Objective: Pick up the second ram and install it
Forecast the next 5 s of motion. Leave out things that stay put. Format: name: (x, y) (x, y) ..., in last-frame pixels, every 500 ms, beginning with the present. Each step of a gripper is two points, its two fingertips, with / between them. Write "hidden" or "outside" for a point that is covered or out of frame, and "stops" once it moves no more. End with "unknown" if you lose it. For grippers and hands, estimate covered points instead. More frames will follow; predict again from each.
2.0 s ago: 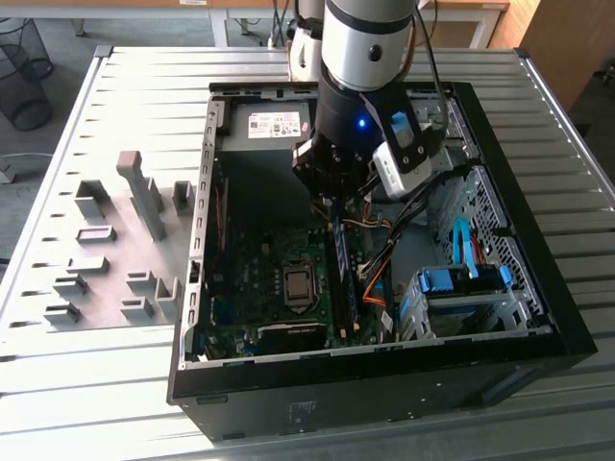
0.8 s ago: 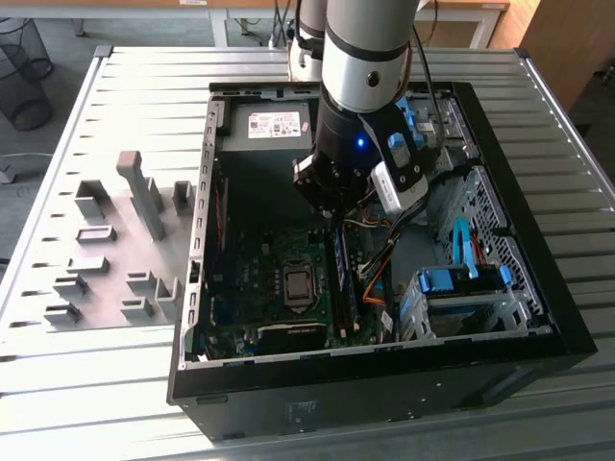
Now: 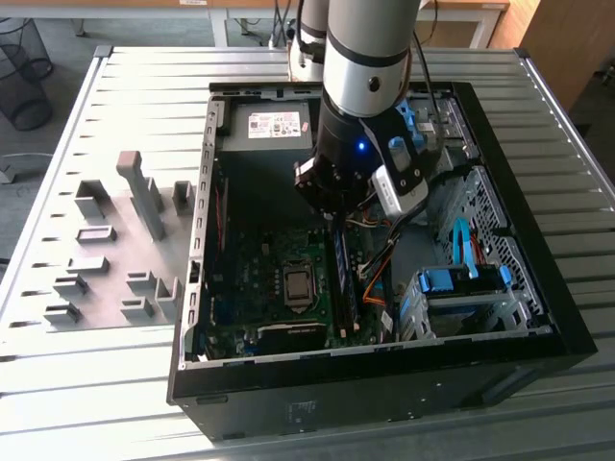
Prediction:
RAM stick: (340, 242) (340, 247) (339, 251) (339, 256) (339, 259) (339, 260) (339, 261) (338, 262) stops
robot gripper: (334, 233)/(343, 232) (334, 238)/(342, 237) (333, 243)/(342, 242) (333, 247)/(342, 246) (333, 251)/(342, 250) (333, 252)/(342, 251) (333, 252)/(342, 251) (333, 253)/(341, 252) stops

